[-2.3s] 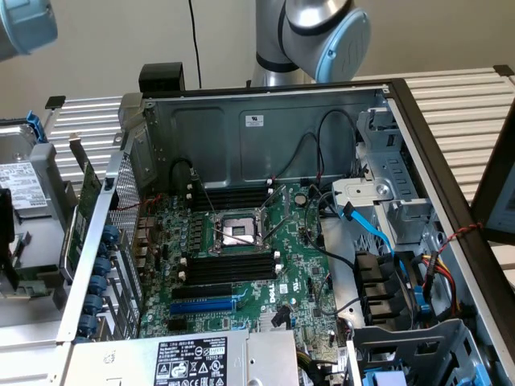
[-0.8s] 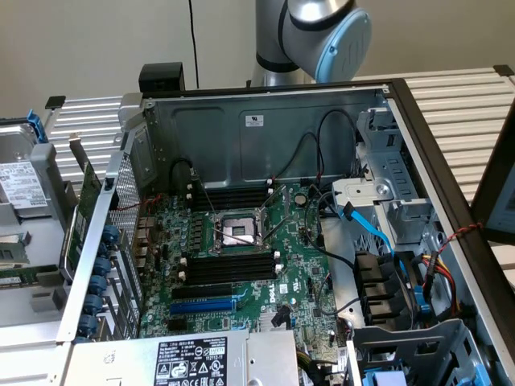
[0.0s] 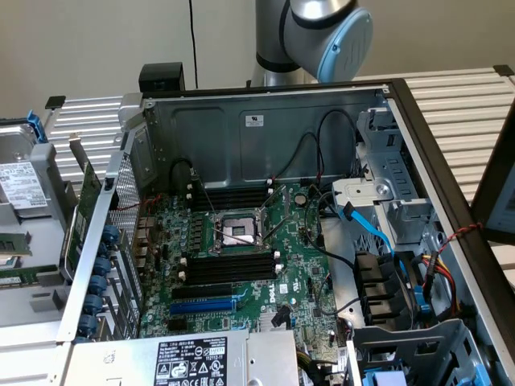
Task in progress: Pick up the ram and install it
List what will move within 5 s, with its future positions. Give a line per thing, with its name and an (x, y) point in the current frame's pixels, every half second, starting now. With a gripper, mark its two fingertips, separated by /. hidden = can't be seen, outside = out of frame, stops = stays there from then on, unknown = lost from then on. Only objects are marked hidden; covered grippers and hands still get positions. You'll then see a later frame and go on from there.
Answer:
green RAM stick: (0, 245) (0, 236) (0, 227) (0, 218) (0, 201) (0, 185) (0, 176) (0, 167) (0, 159) (8, 156) (20, 155)
black robot gripper: outside outside outside outside outside outside outside outside (7, 160)/(10, 155) (20, 159)/(23, 154) (33, 158)/(36, 153)

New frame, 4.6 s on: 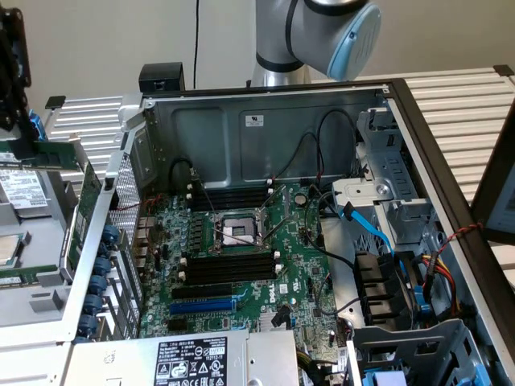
green RAM stick: (10, 155) (22, 155) (37, 154) (58, 152) (80, 150) (100, 149) (117, 148) (133, 146) (149, 144) (165, 140) (182, 137)
black robot gripper: (23, 158)/(27, 154) (36, 158)/(39, 153) (51, 157)/(54, 152) (72, 155)/(75, 151) (94, 154)/(96, 149) (114, 153)/(116, 148) (132, 151)/(134, 146) (148, 149)/(150, 145) (164, 147)/(166, 142) (180, 143)/(182, 138) (196, 140)/(197, 135)

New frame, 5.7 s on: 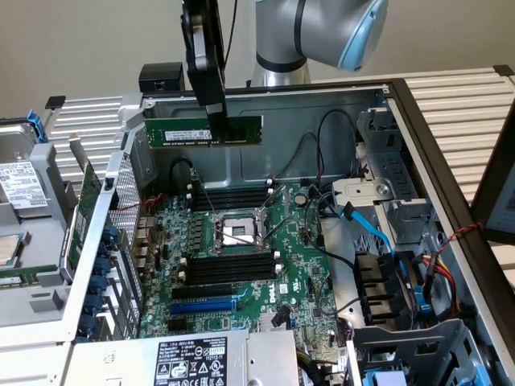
green RAM stick: (204, 132) (206, 134) (207, 136) (209, 142) (212, 147) (214, 152) (214, 157) (214, 162) (216, 169) (218, 178) (221, 188)
black robot gripper: (219, 135)/(220, 130) (220, 137)/(221, 132) (222, 139)/(223, 134) (224, 144)/(225, 139) (227, 150)/(228, 145) (228, 154)/(229, 149) (229, 159)/(230, 154) (230, 165)/(230, 160) (231, 171)/(231, 166) (232, 180)/(233, 175) (235, 190)/(235, 185)

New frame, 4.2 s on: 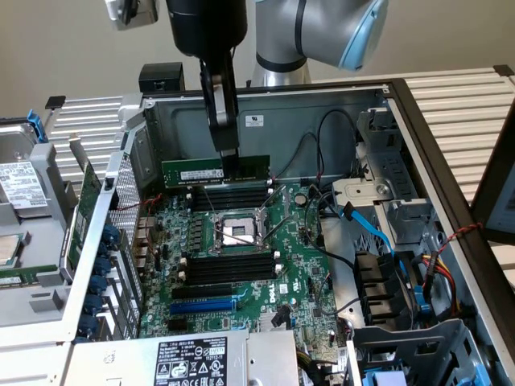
green RAM stick: (216, 171) (219, 182) (222, 192) (225, 203) (229, 213) (229, 219) (229, 225) (230, 227) (230, 230) (231, 234) (231, 238)
black robot gripper: (231, 174)/(232, 169) (233, 184)/(234, 179) (236, 194)/(236, 189) (238, 204)/(238, 200) (241, 214)/(241, 210) (241, 220)/(241, 216) (241, 226)/(241, 222) (242, 228)/(242, 224) (242, 231)/(242, 227) (242, 235)/(242, 231) (242, 239)/(242, 235)

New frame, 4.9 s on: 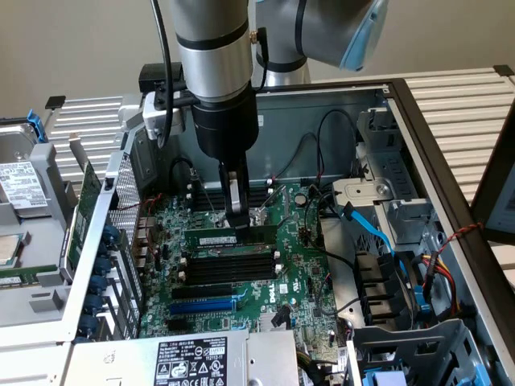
green RAM stick: (231, 237) (231, 241) (230, 245) (230, 249) (230, 251) (230, 253) stops
black robot gripper: (242, 238)/(242, 234) (242, 242)/(242, 238) (242, 246)/(242, 242) (242, 249)/(242, 245) (242, 252)/(242, 248) (242, 254)/(242, 250) (242, 255)/(242, 251) stops

